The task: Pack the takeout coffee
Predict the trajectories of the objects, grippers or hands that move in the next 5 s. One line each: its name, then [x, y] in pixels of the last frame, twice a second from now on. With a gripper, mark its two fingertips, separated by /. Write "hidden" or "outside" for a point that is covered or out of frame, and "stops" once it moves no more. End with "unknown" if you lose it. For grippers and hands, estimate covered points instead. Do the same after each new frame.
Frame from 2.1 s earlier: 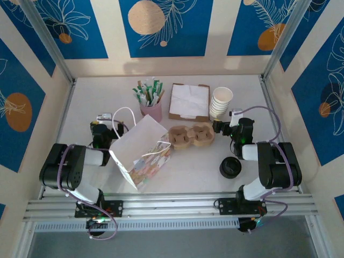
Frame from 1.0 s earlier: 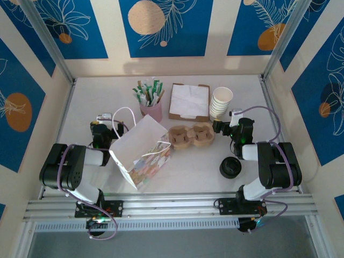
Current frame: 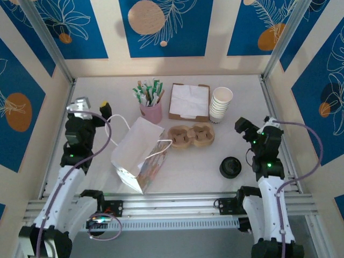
paper coffee cup: [221, 99] [221, 99] [221, 99] [221, 99] [221, 99] [221, 99] [221, 99] [221, 99] [220, 99] [220, 97] [224, 90]
robot's left gripper: [81, 106]/[103, 102] [85, 112]/[104, 104] [87, 116]/[104, 107] [91, 117]/[106, 109] [92, 118]/[106, 110] [90, 119]/[105, 111] stops
robot's right gripper: [241, 120]/[257, 129] [241, 113]/[252, 127] [237, 111]/[243, 119] [231, 96]/[237, 103] [229, 92]/[236, 98] [230, 94]/[234, 98] [230, 94]/[235, 98] [229, 95]/[233, 98] [229, 95]/[232, 98] [230, 97]/[231, 97] [236, 90]/[237, 90]

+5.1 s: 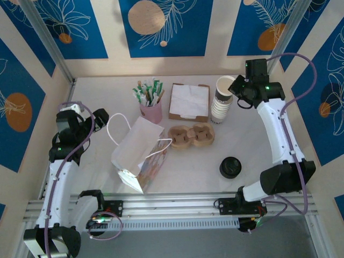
paper coffee cup: [225, 89] [208, 98] [197, 141] [193, 159] stops
robot's right gripper: [237, 89]/[237, 89] [222, 96]/[223, 97] [208, 141]/[208, 141] [203, 156]/[204, 156] [200, 154]/[201, 155] [201, 155]/[209, 156] [222, 149]/[235, 156] [225, 156]/[241, 167] [227, 159]/[243, 170] [226, 159]/[241, 170] [226, 159]/[239, 169]

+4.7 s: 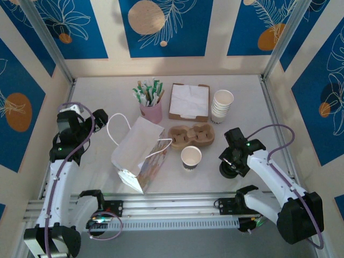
black cup lid: [231, 166] [230, 166] [229, 153] [219, 151] [207, 153] [195, 155] [192, 155] stops
robot's right gripper: [226, 159]/[239, 170] [227, 159]/[239, 169] [225, 153]/[237, 162] [207, 145]/[221, 148] [190, 155]/[205, 152] [187, 154]/[201, 151] [186, 154]/[200, 151] [184, 153]/[200, 150] [185, 152]/[202, 147] [185, 153]/[202, 148] [183, 155]/[200, 150]

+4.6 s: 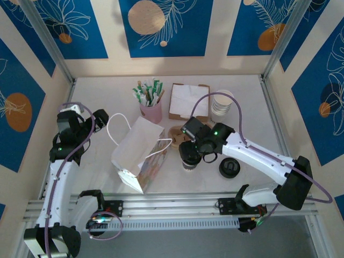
paper coffee cup: [191, 158] [191, 158] [191, 158] [191, 158] [191, 158] [191, 158] [196, 158] [203, 158] [209, 158] [214, 158] [214, 158]
black cup lid: [191, 155] [191, 155] [191, 155] [191, 155] [191, 155] [191, 155] [197, 155] [204, 155] [211, 155] [216, 155] [216, 155]
robot's right gripper: [185, 153]/[201, 148] [183, 155]/[199, 150] [184, 155]/[199, 151] [185, 155]/[199, 151] [185, 155]/[199, 152] [186, 155]/[199, 152] [189, 153]/[202, 151] [205, 152]/[218, 152] [209, 152]/[224, 152] [207, 151]/[226, 152] [204, 138]/[224, 137]

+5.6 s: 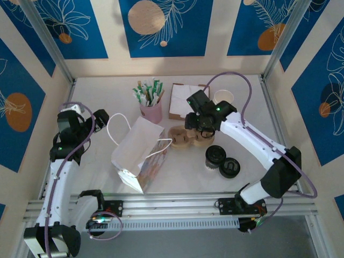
robot's right gripper: [190, 124]/[203, 125] [180, 123]/[195, 118] [191, 123]/[195, 111] [191, 135]/[189, 123] [191, 136]/[189, 124] [191, 138]/[189, 128] [192, 138]/[190, 129] [193, 139]/[191, 130] [193, 138]/[191, 131] [192, 136]/[190, 129] [191, 134]/[189, 125]

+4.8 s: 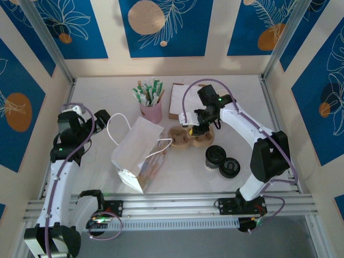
robot's right gripper: [191, 133]/[189, 125] [190, 131]/[190, 113] [193, 98]/[204, 78] [202, 84]/[217, 64] [190, 130]/[190, 111] [193, 134]/[190, 122] [192, 137]/[190, 127] [192, 139]/[190, 130] stops

